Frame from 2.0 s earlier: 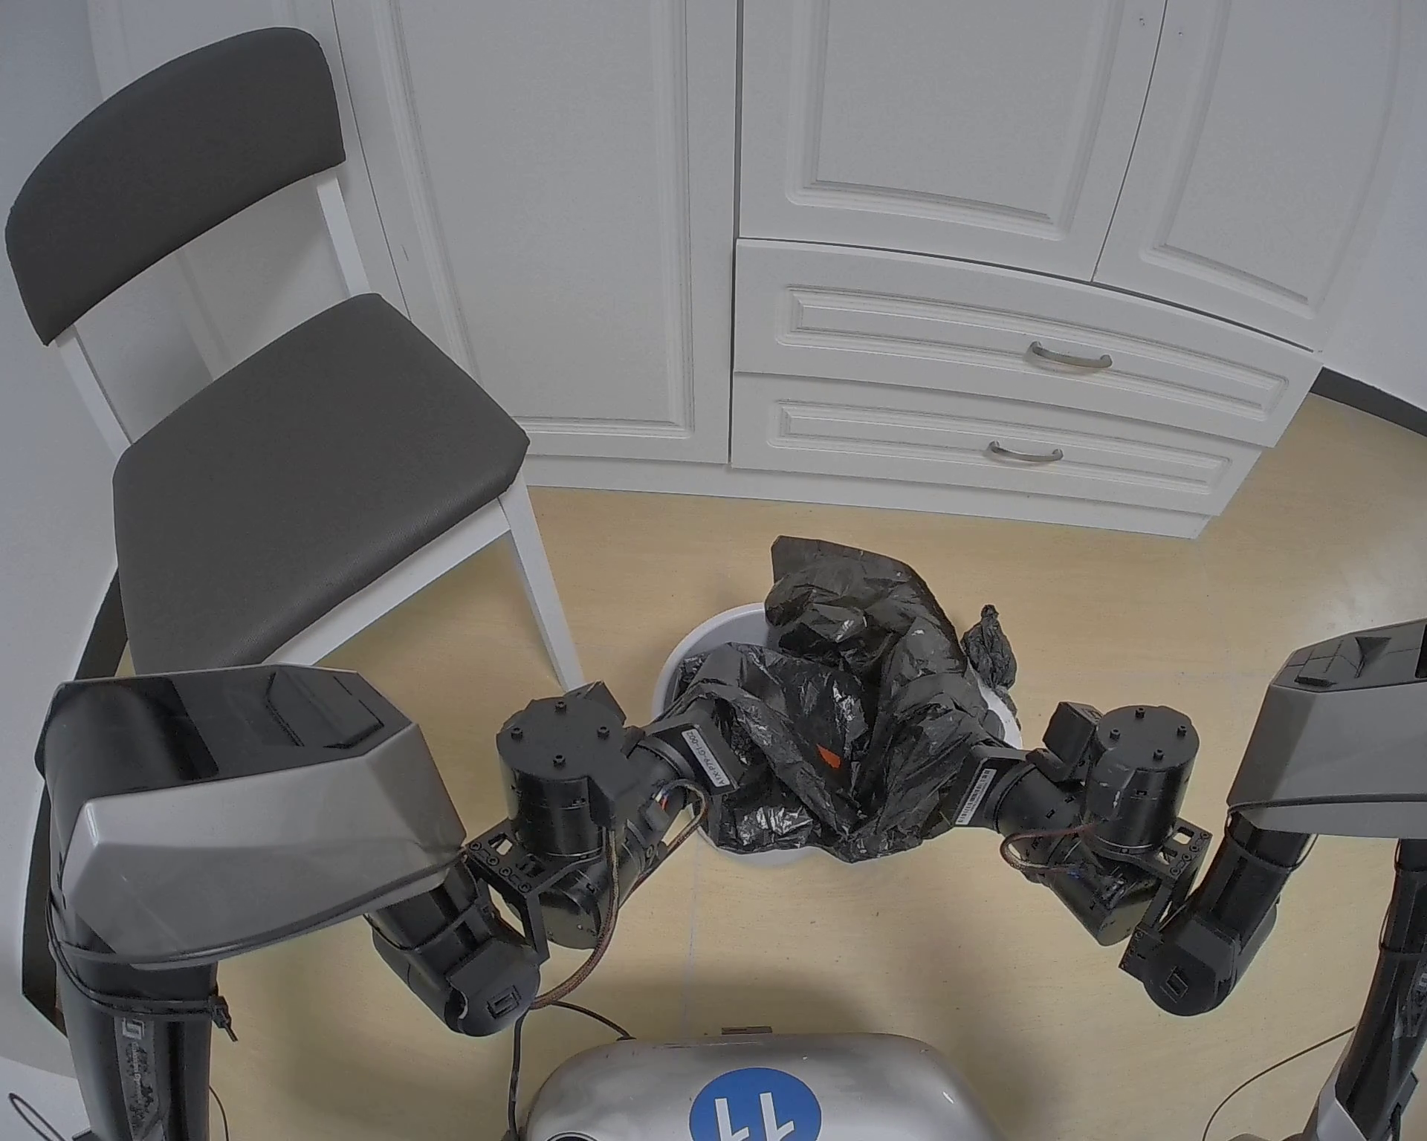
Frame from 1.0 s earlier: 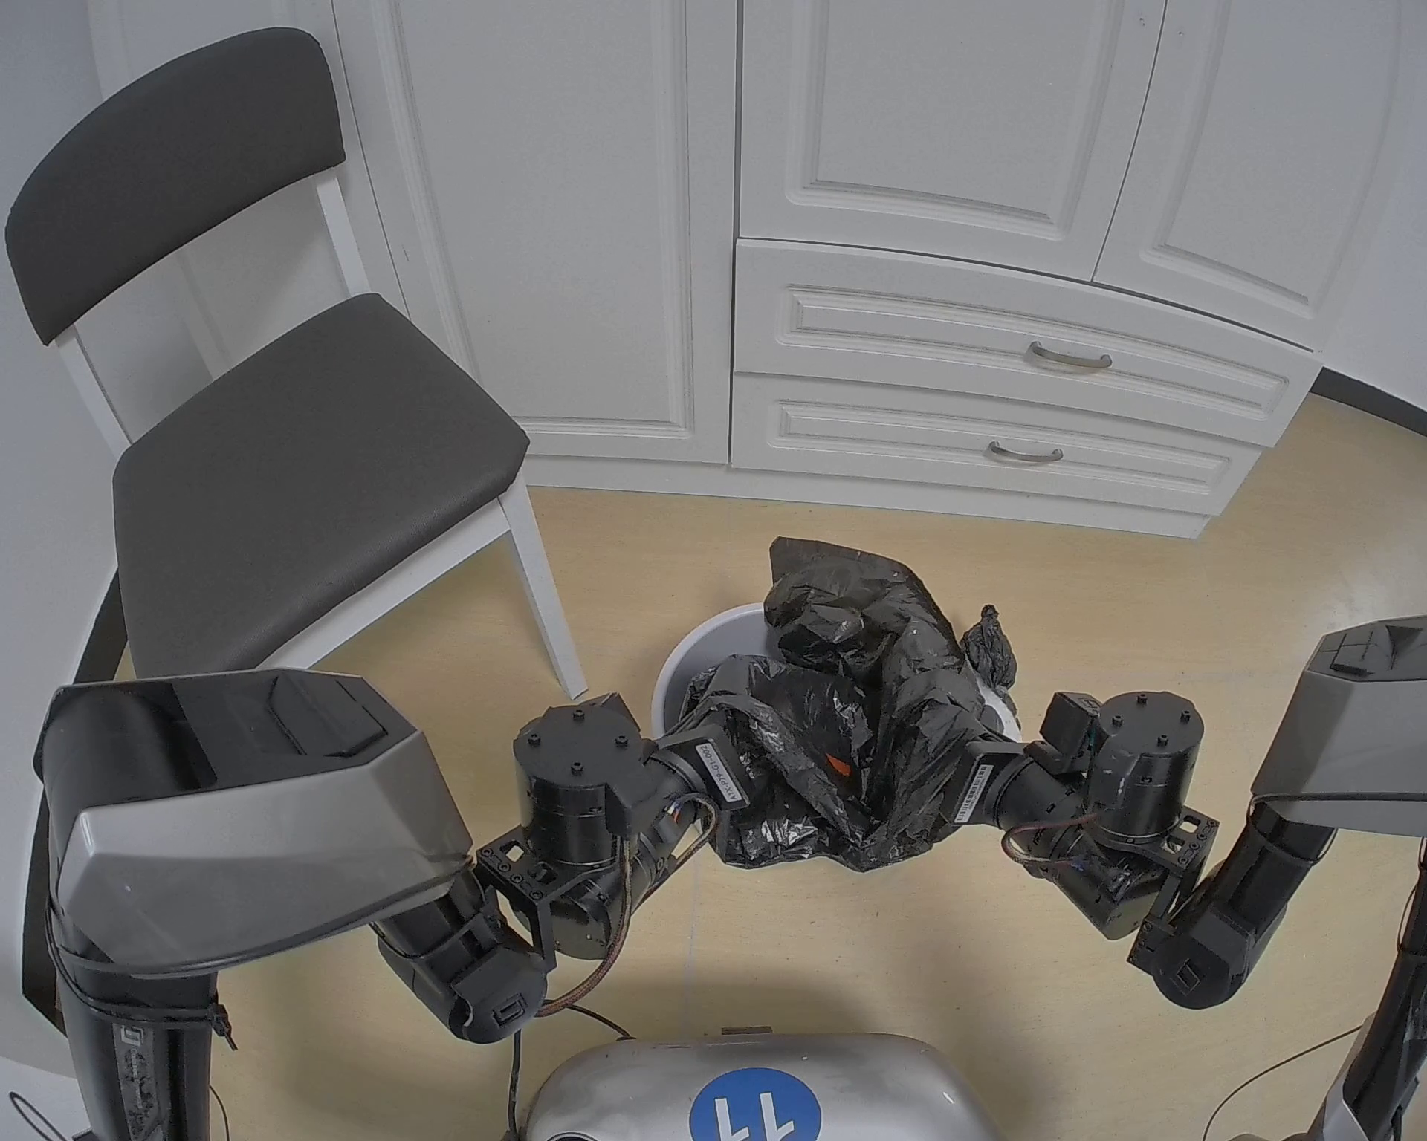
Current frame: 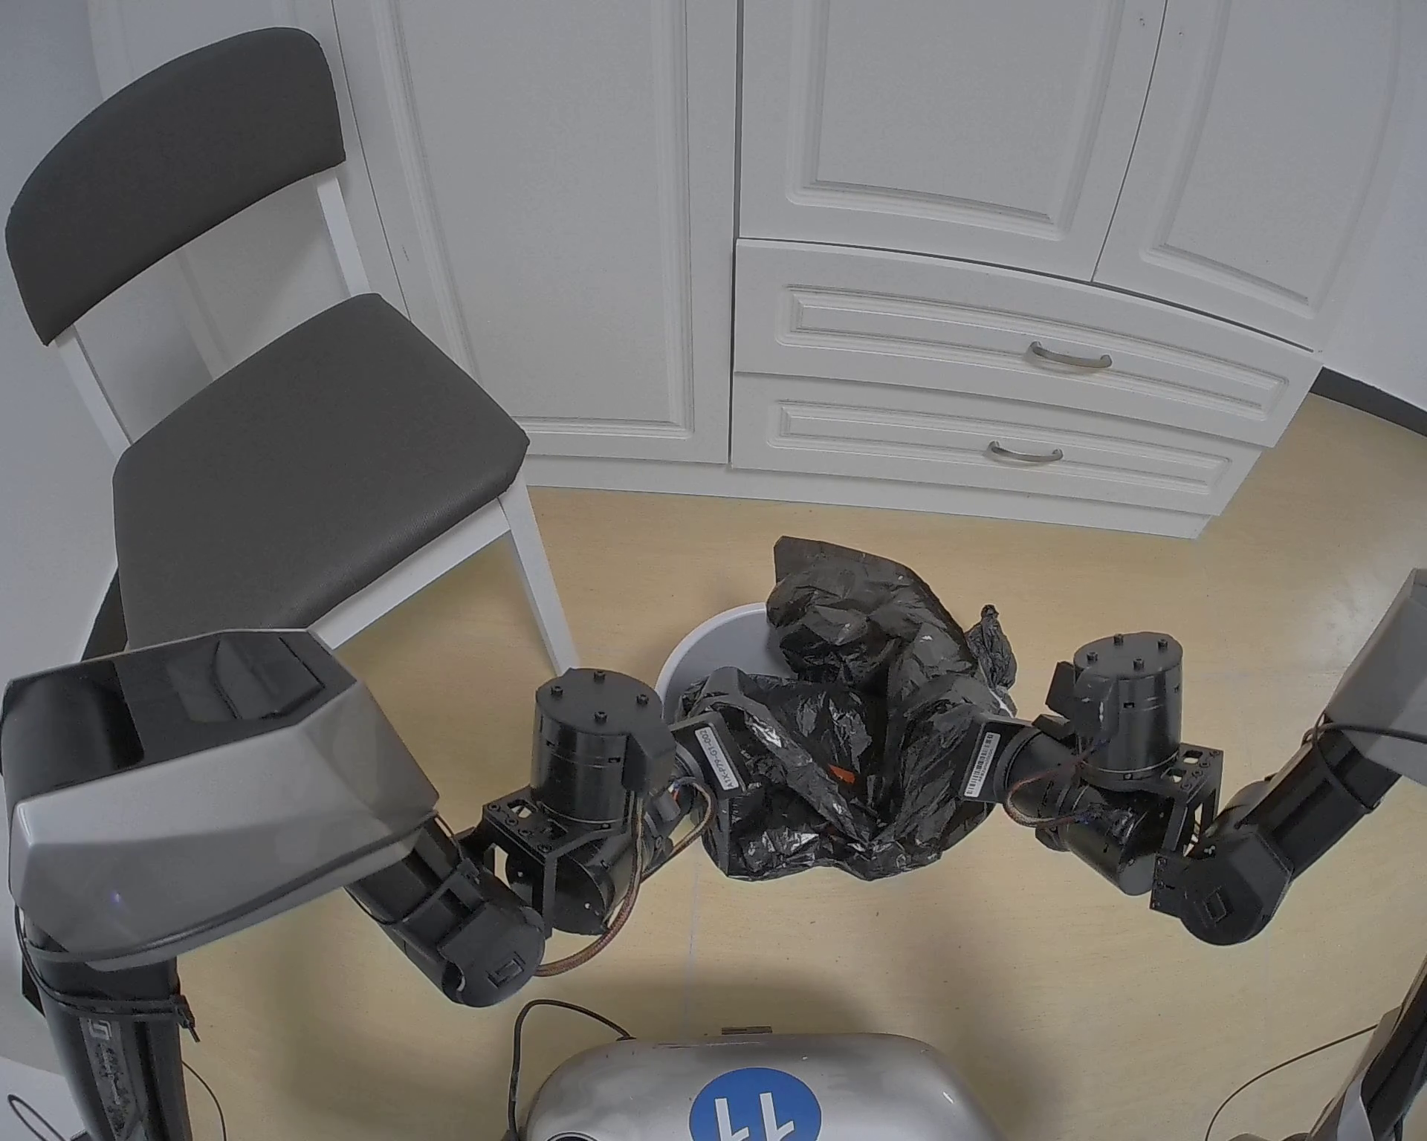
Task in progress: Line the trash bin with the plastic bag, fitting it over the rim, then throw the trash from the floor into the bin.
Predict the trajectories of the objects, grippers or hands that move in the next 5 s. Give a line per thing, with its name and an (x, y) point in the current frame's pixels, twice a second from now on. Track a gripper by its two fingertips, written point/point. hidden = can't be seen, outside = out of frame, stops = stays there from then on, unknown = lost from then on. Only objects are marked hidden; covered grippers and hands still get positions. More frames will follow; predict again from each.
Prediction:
black plastic bag: (845, 720) (817, 724) (786, 735) (757, 759) (754, 760) (766, 752) (766, 751) (723, 775) (701, 748) (685, 731) (699, 759)
robot's left gripper: (702, 717)/(708, 715) (642, 662)/(647, 659) (601, 685)/(607, 682) (623, 716)/(629, 713) (633, 716)/(639, 714) (617, 672)/(623, 670) (598, 668)/(604, 665) (583, 617)/(589, 614) (589, 519)/(596, 515) (557, 474)/(563, 469) (578, 607)/(585, 606)
robot's right gripper: (971, 721)/(977, 722) (967, 642)/(972, 644) (895, 712)/(900, 714) (825, 791)/(830, 793) (830, 784)/(835, 787) (850, 704)/(855, 707) (867, 725)/(873, 728) (807, 819)/(814, 821) (783, 859)/(790, 860) (772, 894)/(779, 896) (796, 859)/(803, 861)

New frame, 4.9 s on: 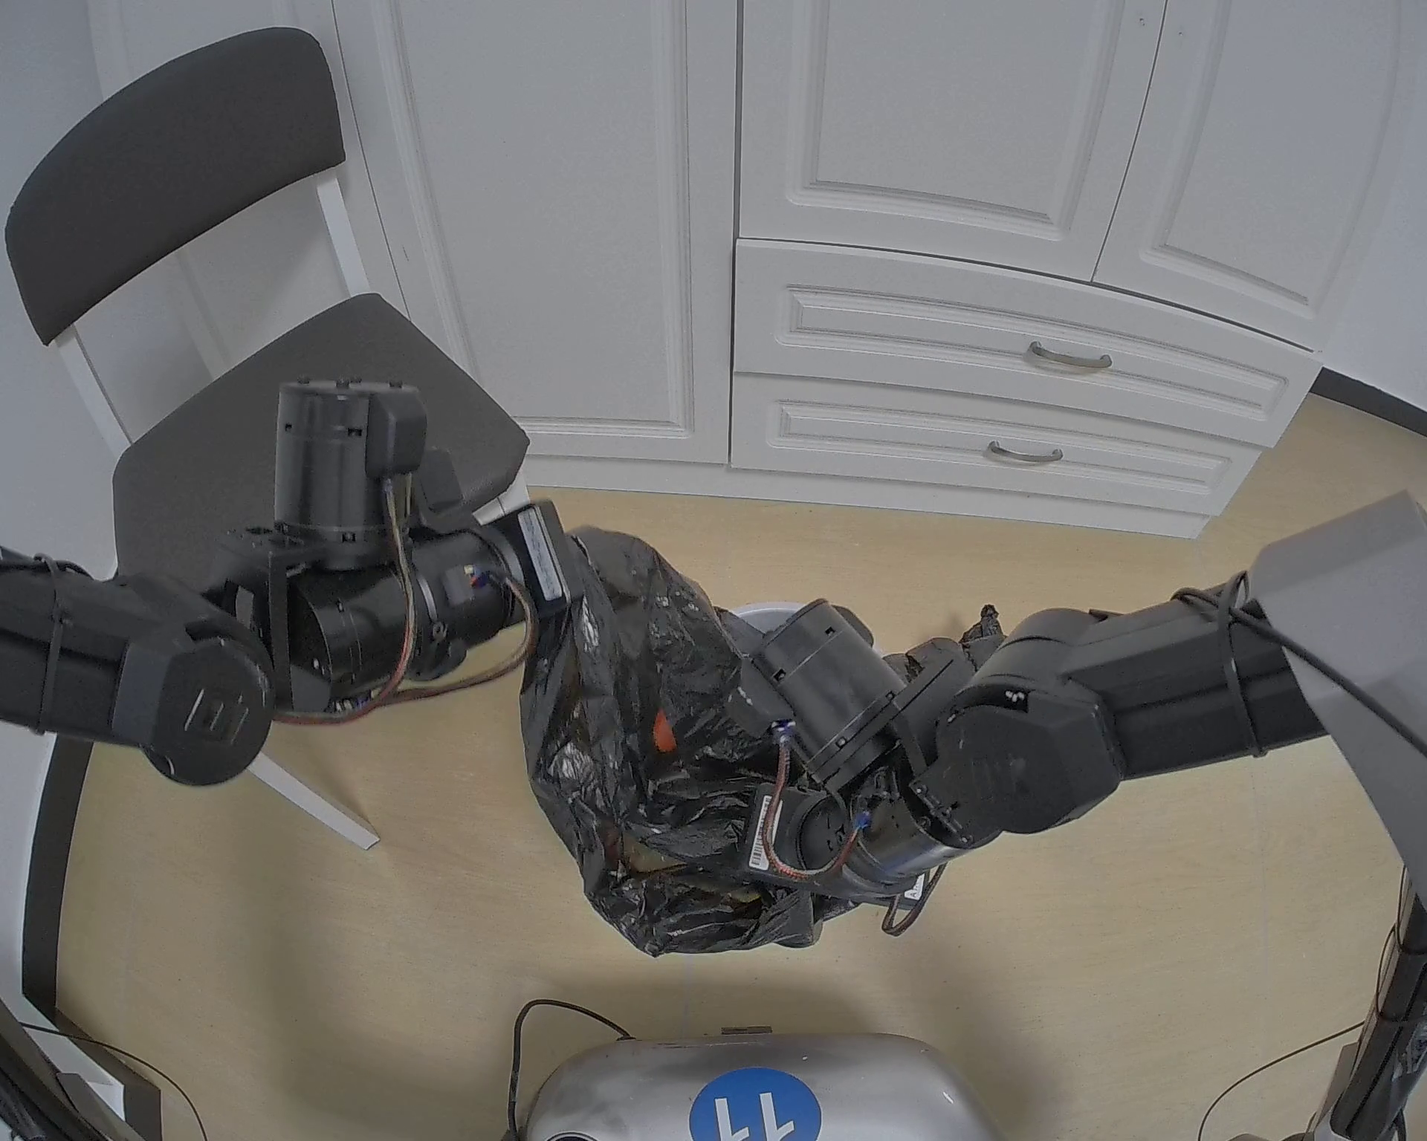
black plastic bag: (685, 751) (756, 789) (792, 771) (814, 771) (795, 749) (769, 732) (760, 761) (760, 776) (787, 762) (806, 753) (790, 713)
robot's left gripper: (565, 558)/(572, 556) (646, 696)/(653, 695) (741, 724)/(748, 723) (776, 698)/(783, 695) (732, 581)/(740, 575) (728, 530)/(735, 523) (735, 619)/(741, 614) (740, 675)/(746, 671) (702, 641)/(706, 636) (683, 678)/(687, 674) (578, 588)/(583, 584)
robot's right gripper: (786, 875)/(793, 877) (839, 764)/(845, 767) (794, 715)/(799, 718) (807, 712)/(812, 717) (834, 694)/(840, 699) (823, 683)/(828, 689) (795, 762)/(800, 766) (821, 789)/(825, 793) (877, 720)/(880, 725) (930, 659)/(934, 663) (881, 656)/(885, 660)

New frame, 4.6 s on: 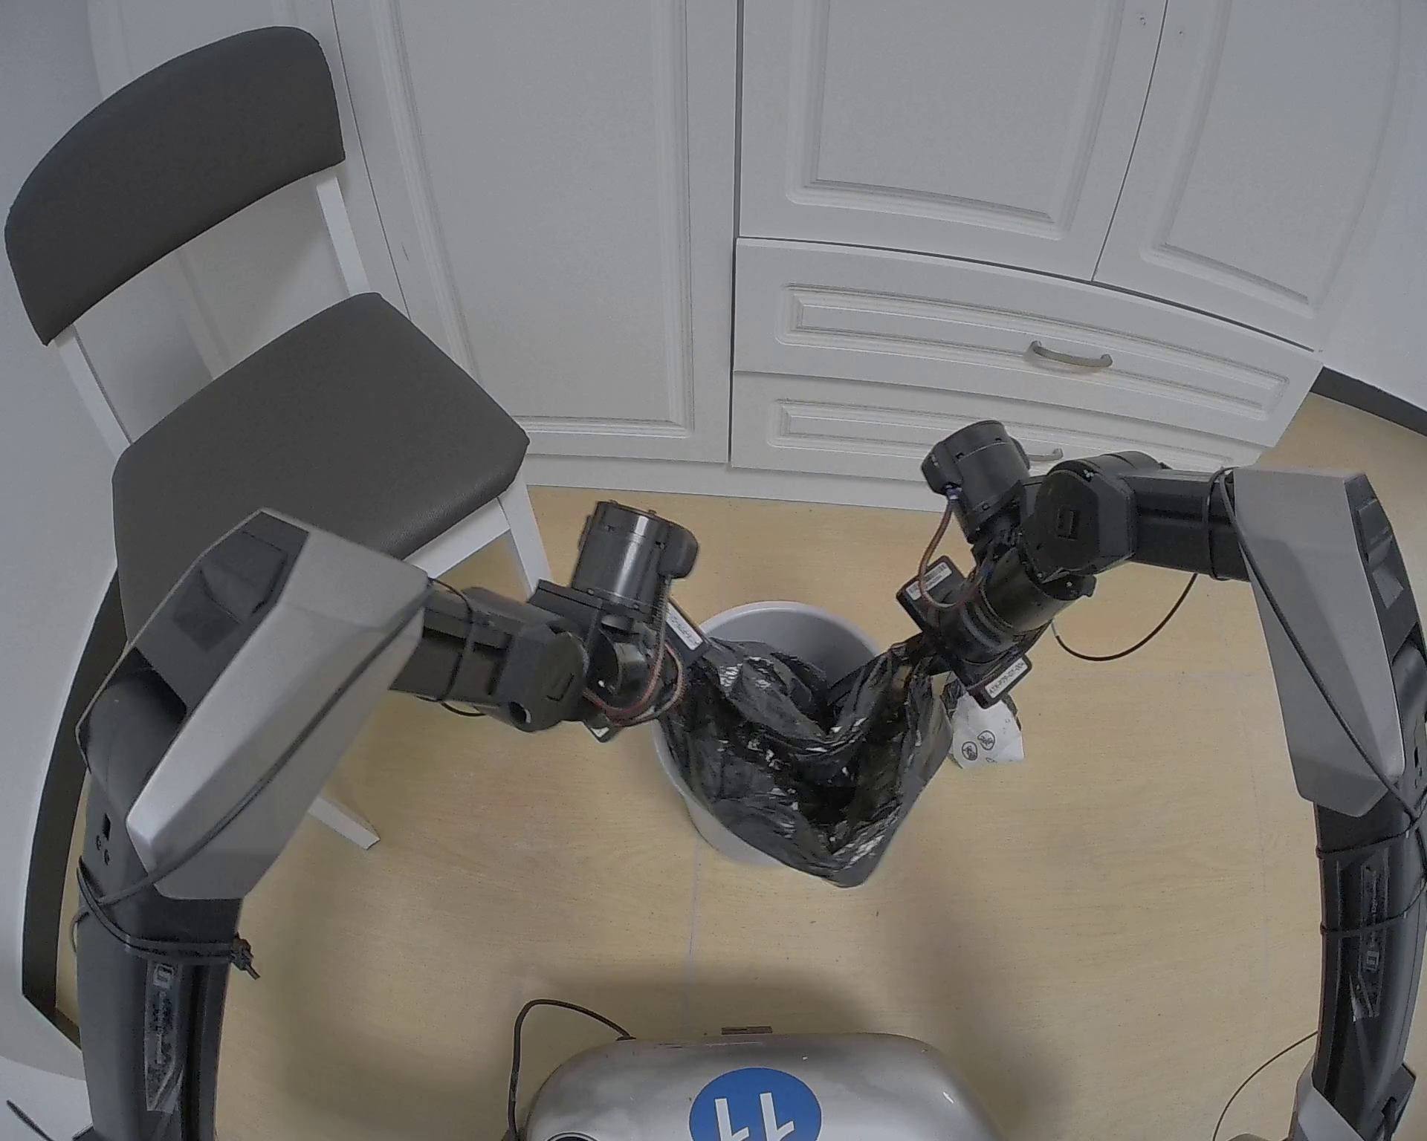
black plastic bag: (807, 753) (786, 703) (784, 693) (795, 729) (794, 741) (805, 756) (816, 771) (818, 780) (771, 753) (784, 744) (794, 738)
robot's left gripper: (660, 668)/(664, 664) (576, 563)/(580, 559) (620, 592)/(624, 588) (646, 657)/(651, 654) (575, 682)/(581, 680) (550, 714)/(556, 713) (544, 752)/(550, 752) (570, 780)/(576, 780) (571, 712)/(577, 710) (598, 736)/(604, 735) (598, 702)/(604, 701)
robot's right gripper: (918, 664)/(922, 669) (889, 640)/(892, 644) (935, 599)/(937, 604) (916, 648)/(919, 652) (966, 673)/(971, 675) (1017, 746)/(1023, 746) (1067, 806)/(1072, 803) (1058, 815)/(1064, 813) (973, 743)/(978, 743) (984, 735)/(989, 736) (980, 723)/(992, 724)

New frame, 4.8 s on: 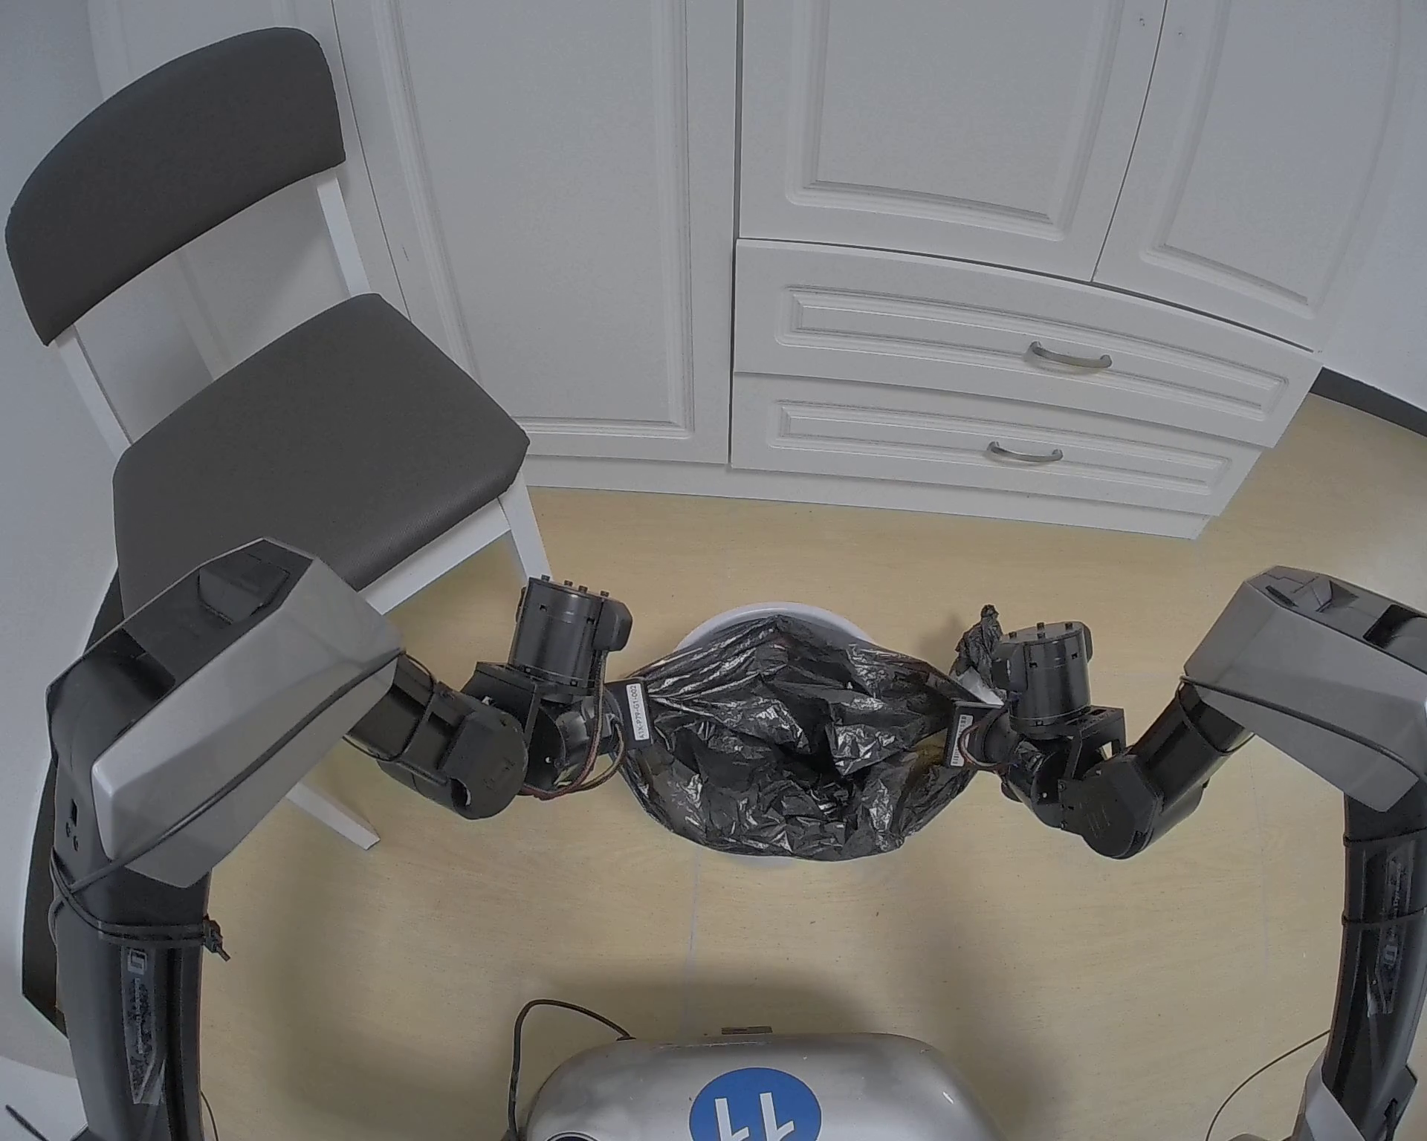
robot's left gripper: (604, 707)/(609, 706) (602, 697)/(607, 695) (620, 678)/(626, 677) (626, 679)/(632, 677) (626, 683)/(632, 681) (625, 685)/(631, 684) (620, 678)/(625, 677) (628, 665)/(633, 663) (586, 677)/(678, 648) (578, 672)/(681, 641) (561, 705)/(661, 684)
robot's right gripper: (984, 716)/(989, 716) (950, 737)/(1044, 732) (971, 716)/(1065, 703) (963, 712)/(1052, 697) (895, 677)/(992, 632) (800, 680)/(887, 613) (837, 644)/(842, 640) (837, 594)/(841, 593) (792, 576)/(886, 558) (857, 645)/(961, 622) (913, 654)/(1012, 648)

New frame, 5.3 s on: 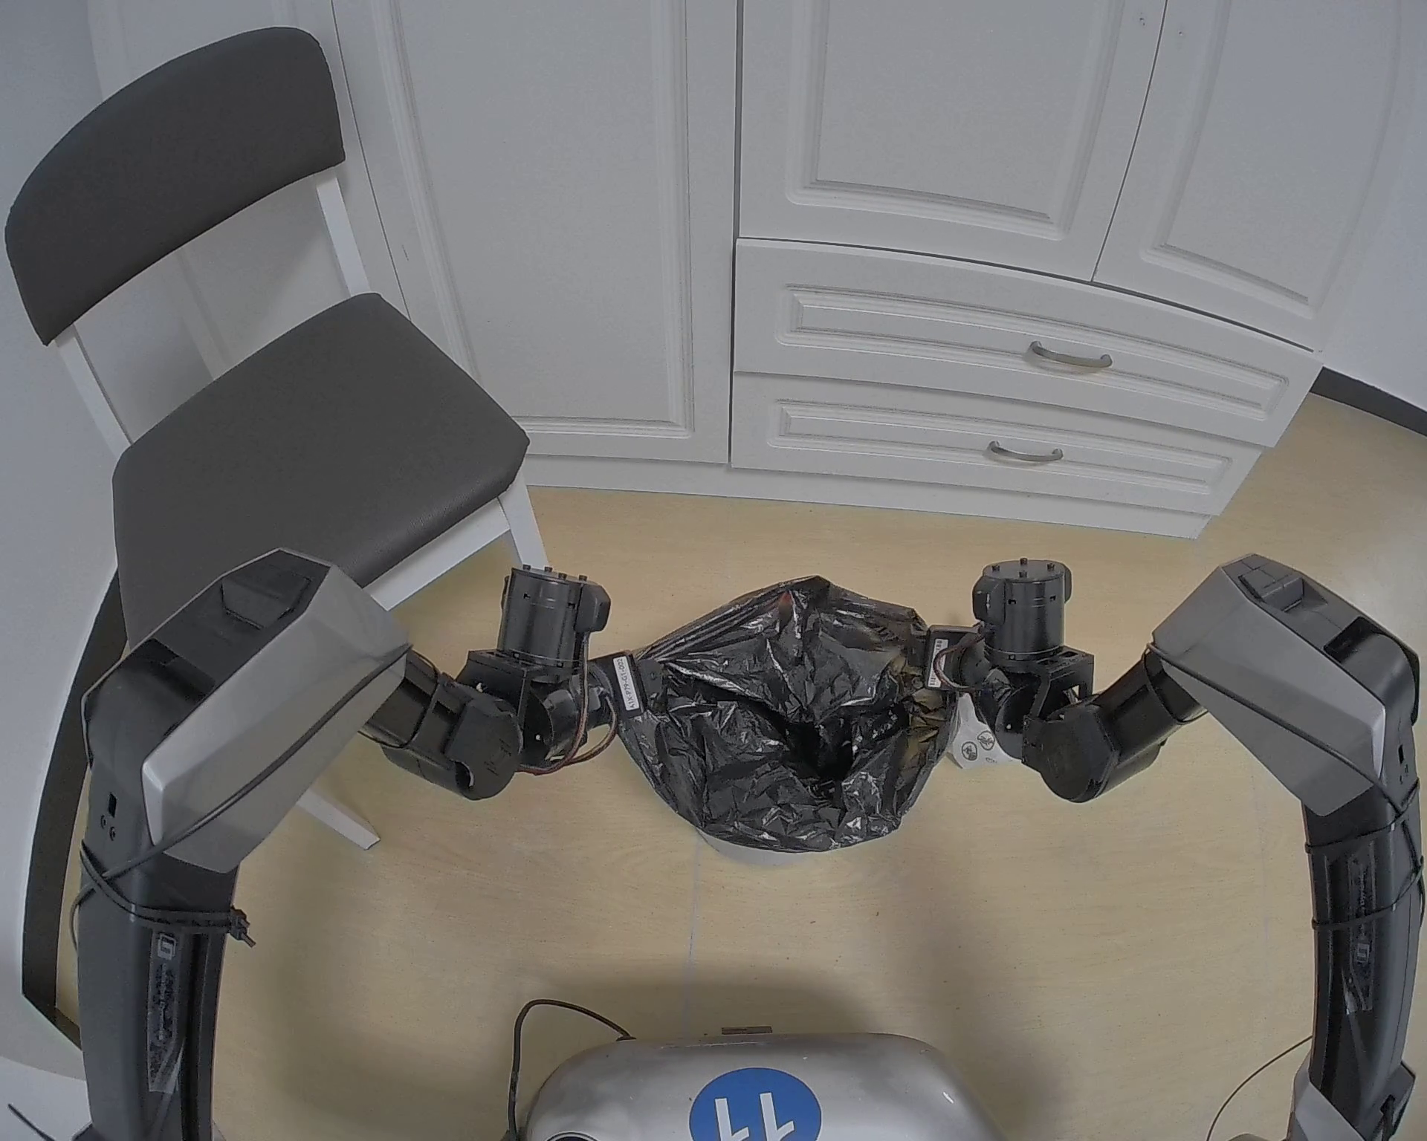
black plastic bag: (787, 713) (783, 712) (781, 711) (782, 716) (781, 728) (782, 728) (783, 738) (780, 749) stops
robot's left gripper: (554, 692)/(651, 667) (543, 680)/(633, 647) (552, 670)/(638, 630) (556, 684)/(642, 646) (558, 711)/(645, 678) (562, 684)/(647, 643) (562, 672)/(644, 628) (550, 708)/(636, 670) (521, 715)/(617, 692) (512, 742)/(613, 732) (514, 745)/(616, 736)
robot's right gripper: (918, 627)/(1013, 633) (922, 622)/(1009, 641) (916, 615)/(997, 642) (907, 634)/(986, 661) (907, 658)/(986, 683) (905, 637)/(985, 665) (911, 635)/(988, 665) (918, 658)/(996, 685) (945, 643)/(1038, 654) (814, 724)/(923, 715) (828, 807)/(932, 778)

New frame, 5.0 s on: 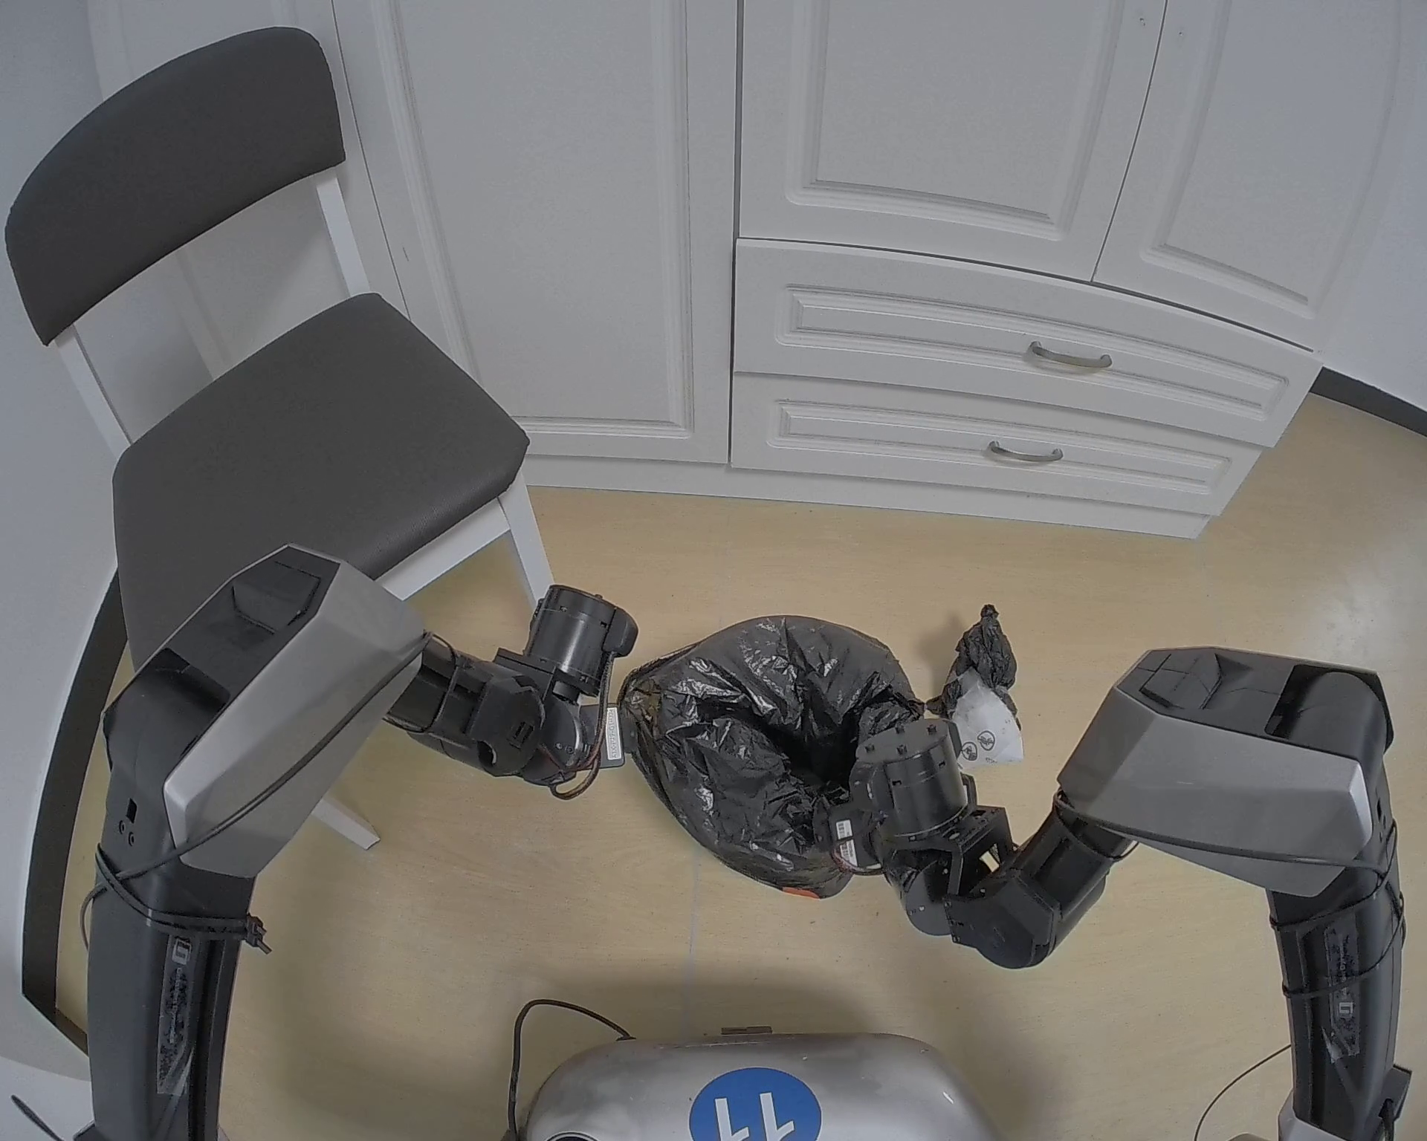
robot's left gripper: (514, 745)/(616, 736) (533, 730)/(639, 720) (604, 670)/(710, 692) (674, 677)/(769, 715) (629, 677)/(719, 712) (626, 658)/(718, 683) (643, 653)/(736, 677) (642, 657)/(735, 683) (643, 653)/(737, 675) (656, 649)/(751, 672) (639, 658)/(737, 679)
robot's right gripper: (828, 801)/(933, 773) (798, 835)/(903, 800) (812, 796)/(920, 763) (883, 728)/(988, 703) (891, 726)/(994, 702) (860, 715)/(964, 689) (821, 695)/(918, 660) (880, 689)/(967, 658) (840, 725)/(929, 685) (811, 698)/(900, 662) (816, 692)/(907, 667)

